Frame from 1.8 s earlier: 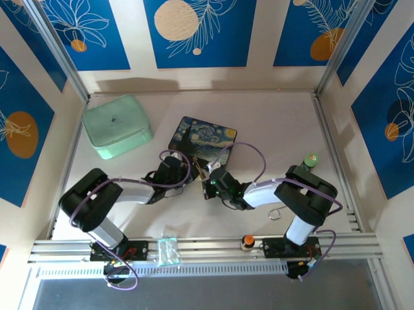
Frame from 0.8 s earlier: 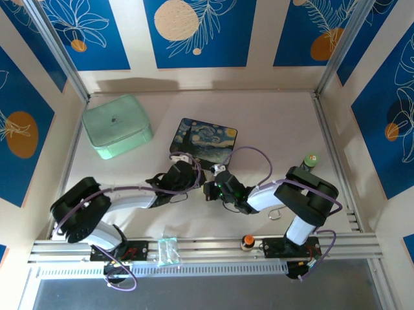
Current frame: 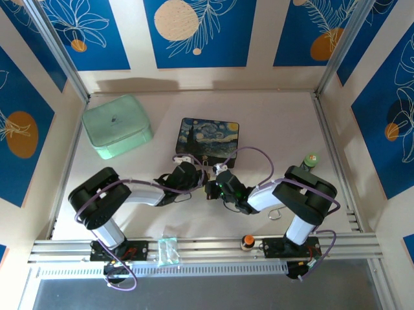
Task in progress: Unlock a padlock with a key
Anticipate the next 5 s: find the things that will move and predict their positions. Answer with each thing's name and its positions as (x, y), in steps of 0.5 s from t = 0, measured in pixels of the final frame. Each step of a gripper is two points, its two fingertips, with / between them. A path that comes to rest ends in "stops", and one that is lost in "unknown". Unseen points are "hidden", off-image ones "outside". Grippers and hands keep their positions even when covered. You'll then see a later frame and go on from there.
Starry Night tin box: (208, 143) (208, 142) (208, 142) (208, 141) (208, 141) (208, 141) (209, 141) (210, 140) (212, 138) (212, 137) (211, 135)
brass padlock with key: (207, 176) hidden hidden hidden (208, 172) (208, 172) (209, 171) (209, 171) (212, 167) (213, 165) (212, 161)
left gripper: (208, 177)/(206, 172) (210, 176)/(208, 171) (212, 175)/(209, 170) (211, 174)/(208, 169) (199, 172)/(195, 166) (192, 170)/(188, 162) (193, 160)/(185, 152) (193, 151)/(183, 142) (196, 146)/(183, 138) stops
right gripper: (206, 185)/(209, 181) (213, 184)/(217, 179) (221, 184)/(224, 177) (223, 182)/(226, 175) (206, 179)/(209, 172) (207, 178)/(210, 172) (207, 178)/(211, 172) (208, 177)/(212, 171) (209, 175)/(213, 170) (209, 174)/(213, 168) (208, 170)/(212, 164)

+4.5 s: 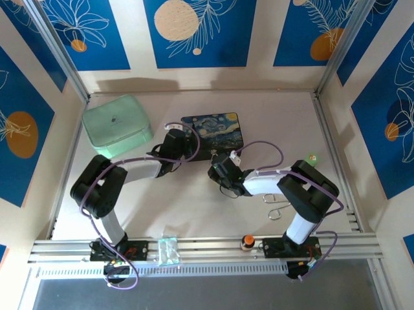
Starry Night tin box: (212, 137) (211, 135) (211, 134) (210, 131) (209, 131) (210, 133) (212, 134) (212, 131) (212, 130) (211, 129) (209, 128)
brass padlock with key: (213, 165) (212, 161) (213, 160) (216, 154) (215, 154) (214, 157) (215, 159) (217, 155) (219, 152) (220, 150) (220, 149)
left gripper: (197, 145)/(183, 138) (196, 148)/(182, 139) (196, 148)/(182, 140) (195, 148)/(182, 139) (196, 144)/(182, 135) (197, 140)/(184, 132) (200, 138)/(186, 130) (200, 139)/(187, 131) (200, 139)/(186, 132) (201, 137)/(190, 129) (203, 133)/(197, 123)
right gripper: (209, 174)/(213, 168) (208, 170)/(212, 164) (208, 167)/(212, 161) (213, 161)/(216, 156) (211, 162)/(215, 157) (209, 167)/(213, 161) (210, 169)/(214, 163) (211, 164)/(215, 159) (213, 160)/(217, 155) (216, 157)/(219, 153) (217, 155)/(221, 151)

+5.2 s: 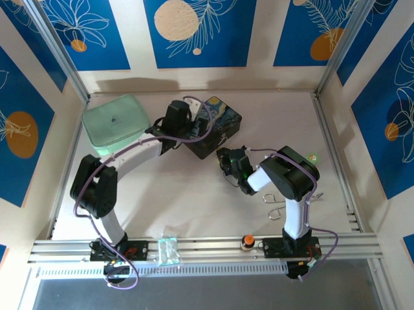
Starry Night tin box: (208, 127) (208, 127) (208, 127) (208, 127) (205, 128) (200, 129) stops
left gripper: (204, 132)/(199, 121) (211, 146)/(213, 137) (214, 151)/(218, 142) (213, 153)/(218, 144) (209, 154)/(214, 146) (203, 154)/(209, 146) stops
right gripper: (217, 154)/(221, 150) (219, 155)/(223, 150) (218, 154)/(222, 149) (221, 150)/(224, 145) (226, 149)/(230, 144) (226, 155)/(228, 148) (209, 156)/(212, 149) (209, 150)/(212, 143) (228, 147)/(230, 139) (224, 141)/(226, 135) (222, 138)/(225, 132)

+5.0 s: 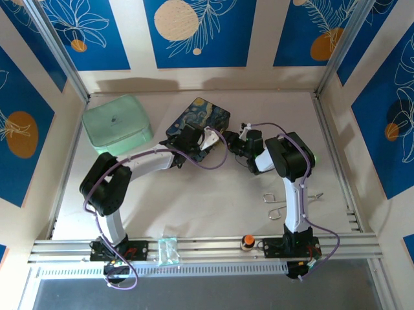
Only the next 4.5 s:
brass padlock with key: (221, 141) (222, 137) (227, 130) (234, 151) (242, 172) (241, 183) (235, 183) stops
left gripper: (202, 155)/(208, 147) (202, 155)/(208, 147) (202, 155)/(208, 147) (196, 156)/(200, 146) (190, 156)/(192, 146) (182, 164)/(183, 153) (172, 171)/(174, 159) (158, 168)/(159, 155) (147, 168)/(148, 156) (140, 168)/(141, 156)
right gripper: (222, 138)/(225, 132) (222, 136)/(225, 131) (226, 134)/(230, 130) (233, 152)/(237, 149) (240, 169)/(244, 169) (236, 179)/(242, 179) (229, 173)/(235, 169) (239, 162)/(241, 152) (258, 159)/(261, 149) (270, 158)/(273, 147)

